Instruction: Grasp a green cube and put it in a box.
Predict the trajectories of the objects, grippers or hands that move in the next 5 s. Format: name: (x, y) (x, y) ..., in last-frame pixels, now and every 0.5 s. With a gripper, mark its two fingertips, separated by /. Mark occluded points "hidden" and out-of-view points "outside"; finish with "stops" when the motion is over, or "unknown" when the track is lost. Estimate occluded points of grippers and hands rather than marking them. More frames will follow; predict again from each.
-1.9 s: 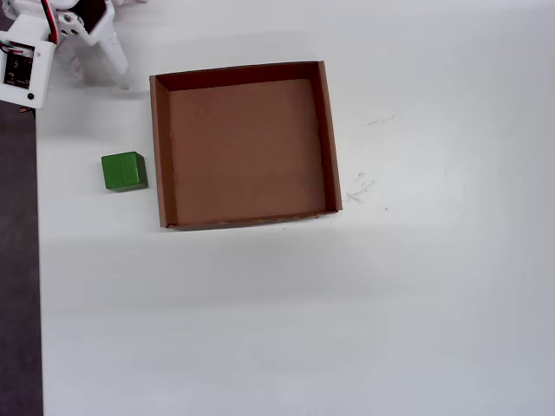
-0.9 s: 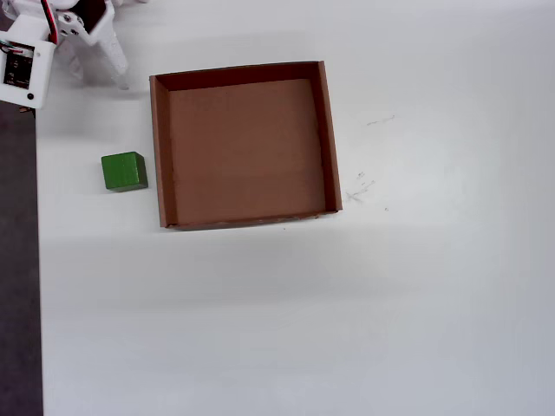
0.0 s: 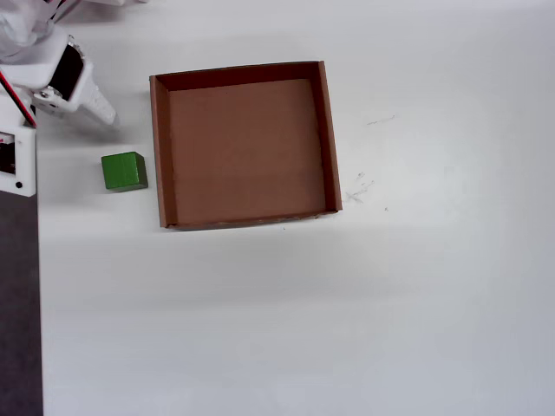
green cube: (124, 172) (125, 174) (125, 176) (125, 178) (123, 177) (122, 177) (119, 170) (135, 156) (161, 142) hidden hidden
white robot gripper: (118, 127)/(66, 117) (131, 147)/(79, 139) (145, 167)/(91, 160) (152, 179)/(100, 174) (149, 178)/(101, 175) (146, 178)/(103, 176) (145, 171)/(101, 170) (160, 153)/(117, 159) (194, 129)/(154, 144) (218, 114)/(181, 133) (232, 105)/(195, 127)

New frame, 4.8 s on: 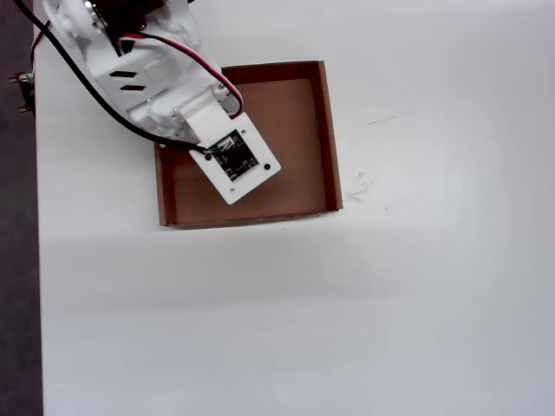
white robot gripper: (232, 106)/(198, 127) (232, 103)/(190, 127) (143, 68)/(92, 70) (135, 78)/(87, 75) (134, 85)/(87, 81) stops

